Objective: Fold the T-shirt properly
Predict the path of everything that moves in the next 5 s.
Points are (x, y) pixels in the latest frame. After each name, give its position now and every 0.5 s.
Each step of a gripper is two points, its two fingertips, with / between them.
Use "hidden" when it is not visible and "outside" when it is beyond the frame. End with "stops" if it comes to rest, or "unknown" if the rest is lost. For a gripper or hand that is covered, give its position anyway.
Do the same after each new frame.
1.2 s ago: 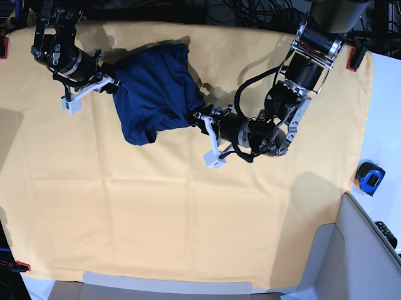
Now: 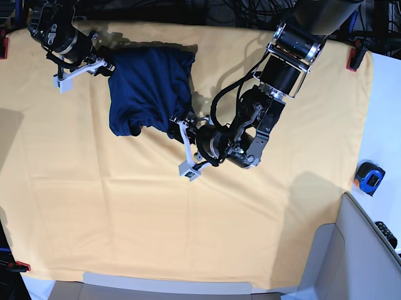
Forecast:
robot's left gripper: (183, 135)/(171, 127) (192, 169)/(179, 160) (211, 150)/(198, 142) (177, 123)/(177, 122) (172, 78)/(172, 78) (175, 75)/(174, 75) (215, 70)/(214, 70) (283, 27)/(283, 27) outside (279, 4)/(278, 4) outside
robot's right gripper: (115, 66)/(107, 61) (72, 73)/(67, 66) (68, 81)/(64, 74) (116, 112)/(109, 108) (125, 93)/(125, 93) (109, 97)/(109, 97) (70, 110)/(69, 110) (62, 33)/(61, 33) (67, 20)/(67, 20) outside outside

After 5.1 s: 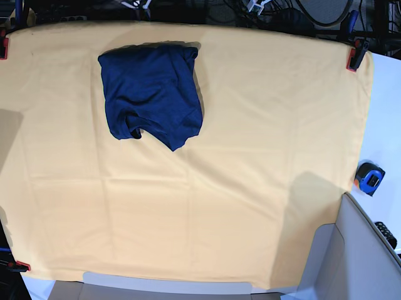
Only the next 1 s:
robot's left gripper: outside (244, 4)/(244, 4) (254, 8)/(253, 8)
robot's right gripper: outside (141, 1)/(141, 1) (141, 4)/(141, 4)

